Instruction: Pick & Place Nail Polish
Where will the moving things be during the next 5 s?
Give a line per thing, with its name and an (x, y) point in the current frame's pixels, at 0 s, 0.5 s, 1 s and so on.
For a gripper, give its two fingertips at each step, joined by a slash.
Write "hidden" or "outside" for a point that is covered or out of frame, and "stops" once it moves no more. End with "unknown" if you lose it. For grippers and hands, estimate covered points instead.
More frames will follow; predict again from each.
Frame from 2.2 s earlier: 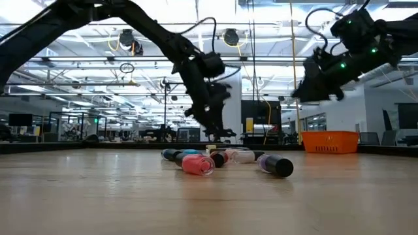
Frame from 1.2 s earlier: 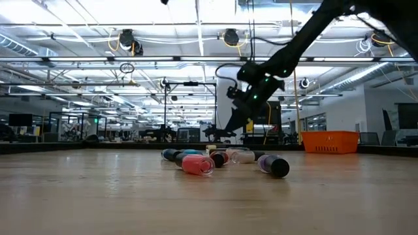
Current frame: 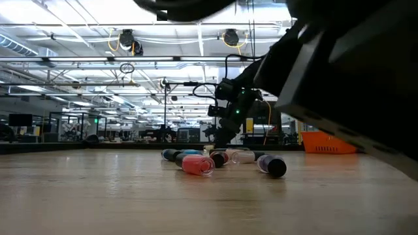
yellow nail polish bottle: (212, 150) (233, 111) (264, 72) hidden hidden hidden hidden (311, 16) (293, 44) (303, 54) (316, 56)
robot's left gripper: (194, 9)/(198, 3) (195, 21)/(198, 15) (208, 44)/(212, 38) (203, 53)/(206, 46) stops
robot's right gripper: (225, 154)/(225, 154) (228, 104)/(228, 105) (277, 81)/(276, 83) outside outside outside outside (311, 30)/(307, 35) (292, 46)/(291, 48) (307, 57)/(306, 57) (318, 61)/(319, 62)

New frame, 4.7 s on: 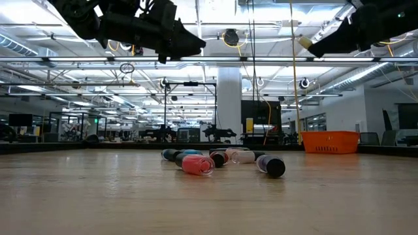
yellow nail polish bottle: (309, 46) (320, 63) (324, 71) (332, 55) (340, 23) hidden hidden hidden (337, 82) (338, 105) (340, 127)
robot's right gripper: (311, 49)/(311, 49) (322, 66)/(322, 66) (328, 77)/(329, 77) (330, 71)/(329, 74) outside outside outside (326, 66)/(327, 67) (335, 95)/(337, 96) (334, 119)/(337, 120) (340, 137)/(349, 139)

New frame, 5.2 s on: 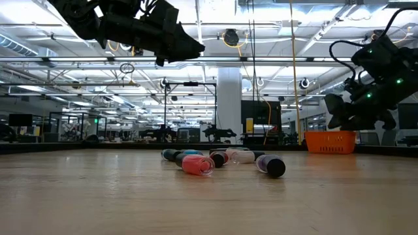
dark blue nail polish bottle: (172, 155) (172, 155) (172, 155) (168, 155) (158, 154) (160, 154) (160, 154) (159, 154) (158, 155) (144, 146) (208, 38)
robot's left gripper: (202, 54)/(205, 49) (197, 75)/(198, 71) (173, 106)/(169, 101) (185, 147)/(183, 145) (179, 133)/(175, 127) (149, 129)/(146, 130) (163, 147)/(164, 145) (170, 155)/(173, 156) (163, 163)/(165, 165) (163, 149)/(163, 149) (222, 28)/(222, 27)
robot's right gripper: (335, 132)/(345, 135) (303, 64)/(301, 74) (307, 51)/(301, 62) (307, 49)/(301, 60) (307, 49)/(301, 60) (307, 51)/(301, 62) (306, 53)/(301, 64) (305, 55)/(300, 66) (305, 56)/(299, 67) (305, 56)/(299, 67) (302, 69)/(298, 79)

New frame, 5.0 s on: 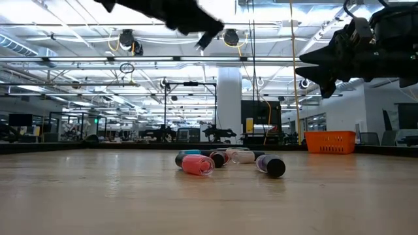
dark blue nail polish bottle: (208, 38) (223, 38) (239, 39) (251, 39) (251, 39) (251, 38) (252, 39) hidden hidden hidden hidden
robot's left gripper: (222, 28)/(222, 27) (249, 4)/(248, 2) (259, 19)/(259, 17) (260, 25)/(260, 23) (260, 24)/(260, 22) (260, 24)/(260, 22) (253, 1)/outside outside (241, 12)/(241, 7) stops
robot's right gripper: (302, 69)/(298, 79) (290, 64)/(288, 72) (259, 60)/(259, 69) (240, 43)/(242, 58) (237, 38)/(238, 49) (238, 38)/(238, 43) (238, 45)/(238, 49) (248, 35)/(245, 40) outside outside outside

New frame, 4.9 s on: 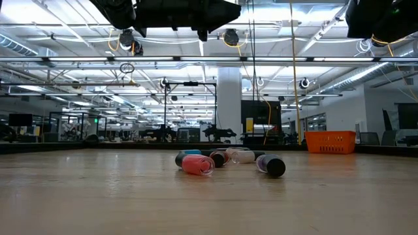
dark blue nail polish bottle: hidden (305, 2) (268, 63) (290, 88) (311, 113) (329, 133) hidden hidden hidden hidden hidden
robot's left gripper: (240, 12)/(241, 8) (240, 12)/(241, 8) (240, 14)/(241, 10) (240, 18)/(241, 14) (240, 20)/(241, 16) (240, 21)/(241, 17) (240, 23)/(240, 19) (239, 79)/(240, 77) (238, 86)/(239, 84) (233, 94)/(235, 92) (233, 93)/(235, 92)
robot's right gripper: outside outside (259, 71)/(257, 77) (288, 99)/(291, 100) (325, 124)/(330, 123) (323, 132)/(335, 132) (291, 86)/(296, 97) (291, 41)/(282, 58) (264, 104)/(263, 109) (239, 137)/(238, 138) (240, 159)/(238, 158)

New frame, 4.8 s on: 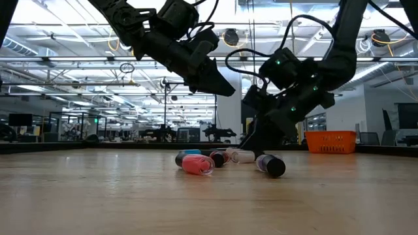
gray nail polish bottle: (239, 151) (239, 145) (243, 131) (254, 104) (252, 87) (246, 74) (244, 68) stops
robot's left gripper: (233, 94)/(234, 92) (233, 93)/(235, 92) (235, 91)/(237, 89) (235, 89)/(239, 82) (233, 92)/(244, 72) (242, 78)/(251, 56) (246, 72)/(255, 49) (252, 78)/(260, 54) (252, 76)/(259, 57) (254, 70)/(257, 64) (253, 69)/(254, 66)
robot's right gripper: (239, 157)/(237, 156) (242, 162)/(241, 161) (242, 127)/(242, 127) (263, 106)/(263, 105) (254, 89)/(255, 87) (248, 77)/(249, 75) (246, 68)/(246, 67) (246, 67)/(246, 66) (246, 68)/(247, 67) (247, 70)/(247, 69) (247, 72)/(249, 69)

